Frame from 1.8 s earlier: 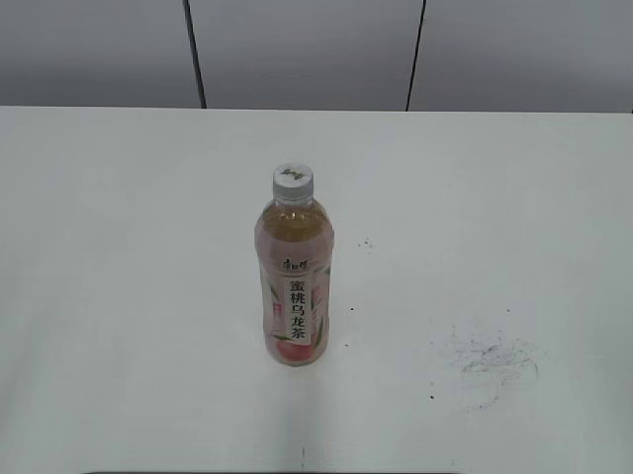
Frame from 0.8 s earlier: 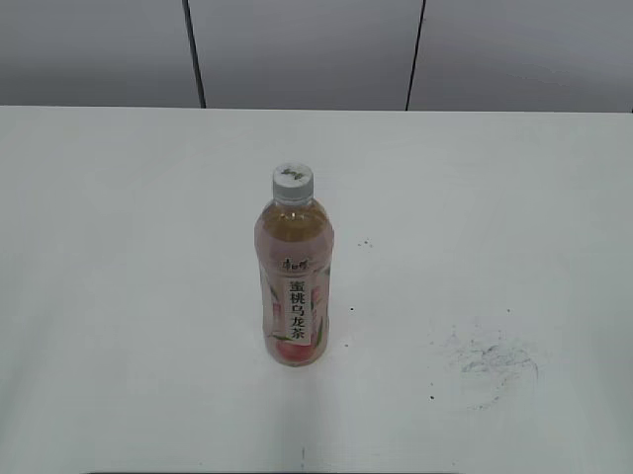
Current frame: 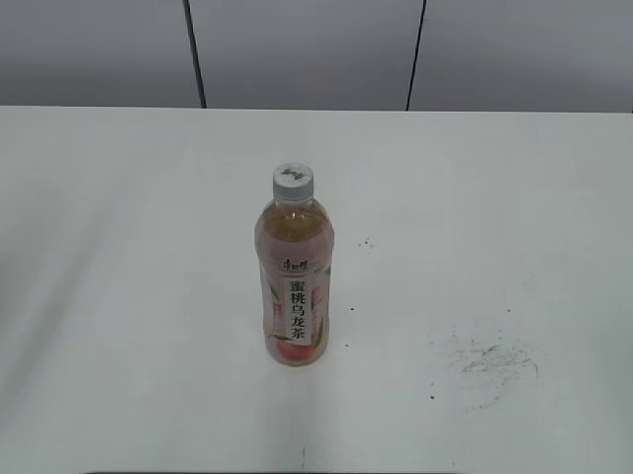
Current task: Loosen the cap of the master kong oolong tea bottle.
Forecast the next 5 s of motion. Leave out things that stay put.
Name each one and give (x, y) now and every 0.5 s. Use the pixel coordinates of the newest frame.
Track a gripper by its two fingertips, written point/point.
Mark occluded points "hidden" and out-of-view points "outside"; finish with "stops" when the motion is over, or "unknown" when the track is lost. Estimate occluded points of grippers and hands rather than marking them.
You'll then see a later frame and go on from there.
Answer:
robot's left gripper: outside outside (27, 107)/(78, 112) (145, 204)/(180, 232) (193, 223)/(224, 271) (266, 223)/(289, 273) (315, 214)/(339, 262) (330, 208)/(351, 245) (335, 216)/(352, 250) (335, 217)/(352, 252) (337, 220)/(353, 256)

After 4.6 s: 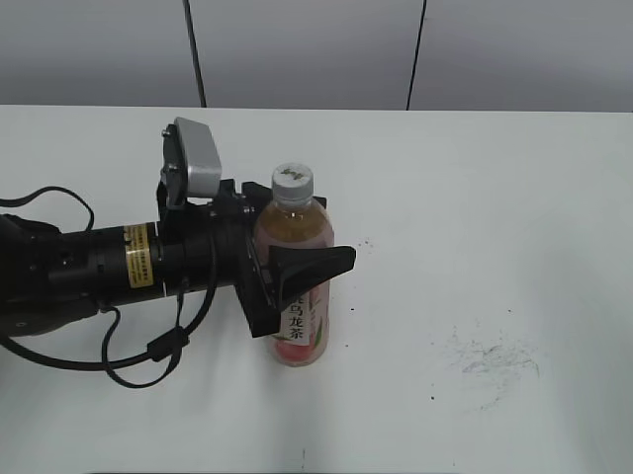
robot's left gripper: (335, 217)/(352, 252) (338, 221)/(354, 257) (339, 221)/(354, 258) (339, 221)/(354, 258) (342, 225)/(356, 264) stops
robot's right gripper: outside outside (438, 106)/(478, 89) (286, 143)/(331, 130) (276, 182)/(320, 169) (271, 198)/(312, 186) (279, 199)/(308, 186) (294, 204)/(301, 178) (306, 204)/(287, 177) (313, 198)/(279, 182) (292, 212)/(292, 155)

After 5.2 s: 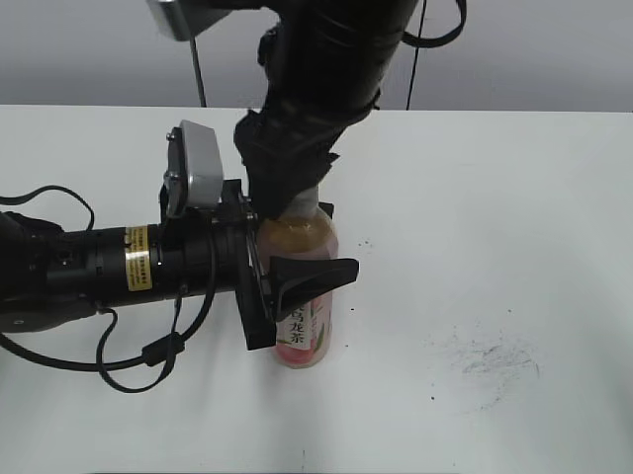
robot's right gripper: (273, 206)/(304, 161) (272, 193)/(318, 167) (284, 205)/(311, 188) (293, 211)/(299, 184) (308, 213)/(280, 190) (315, 210)/(274, 195) (302, 230)/(286, 172) (269, 218)/(314, 184) (270, 203)/(320, 181) (273, 195)/(315, 178) (289, 215)/(318, 199)

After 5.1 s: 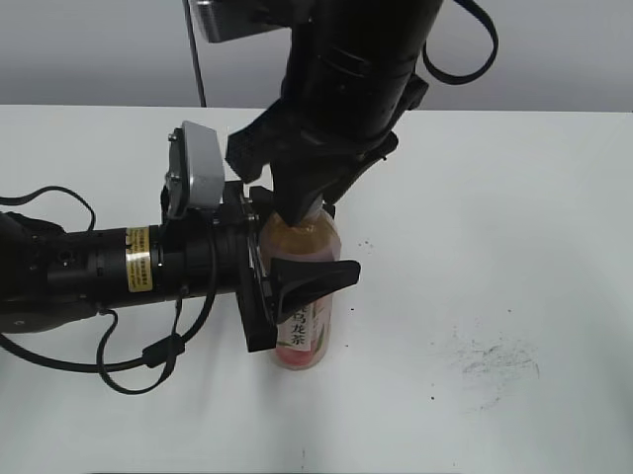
robot's right gripper: (291, 214)/(319, 198) (304, 220)/(307, 192) (313, 218)/(280, 197) (315, 215)/(278, 198) (307, 240)/(270, 182) (283, 224)/(324, 182) (283, 204)/(331, 186) (286, 204)/(314, 190) (299, 210)/(300, 182) (311, 209)/(280, 188) (316, 203)/(278, 190)

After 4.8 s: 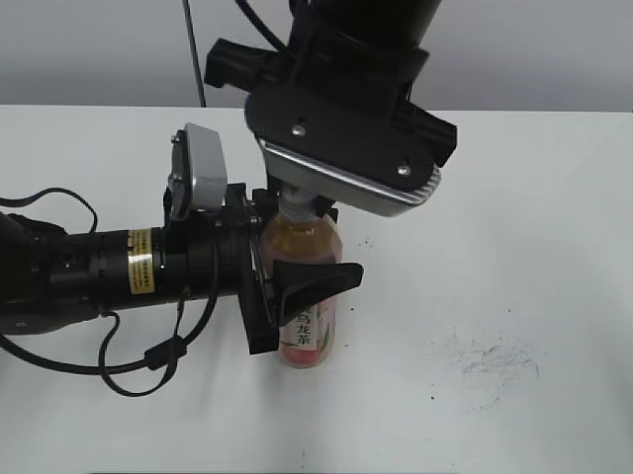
robot's right gripper: (315, 202)/(279, 191) (318, 230)/(272, 173) (269, 200)/(312, 166) (288, 202)/(325, 183) (296, 205)/(312, 182) (312, 209)/(295, 181) (317, 200)/(280, 187) (316, 219)/(265, 182) (255, 194)/(272, 143) (287, 209)/(321, 183) (295, 204)/(314, 182)

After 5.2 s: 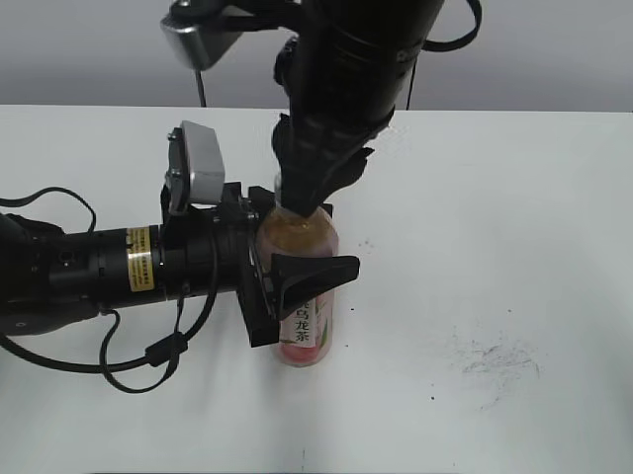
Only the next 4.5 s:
white bottle cap: (296, 189) (297, 189) (298, 190) (298, 188) (297, 188) (286, 189) (331, 180) (432, 173) (439, 293) (435, 322)
robot's right gripper: (300, 206)/(309, 179) (316, 203)/(294, 176) (317, 191)/(280, 180) (313, 185)/(276, 180) (308, 184)/(271, 182) (302, 182)/(263, 175) (356, 166)/(320, 154) (460, 189)/(440, 167) (456, 303)/(441, 282) (451, 336)/(441, 311)

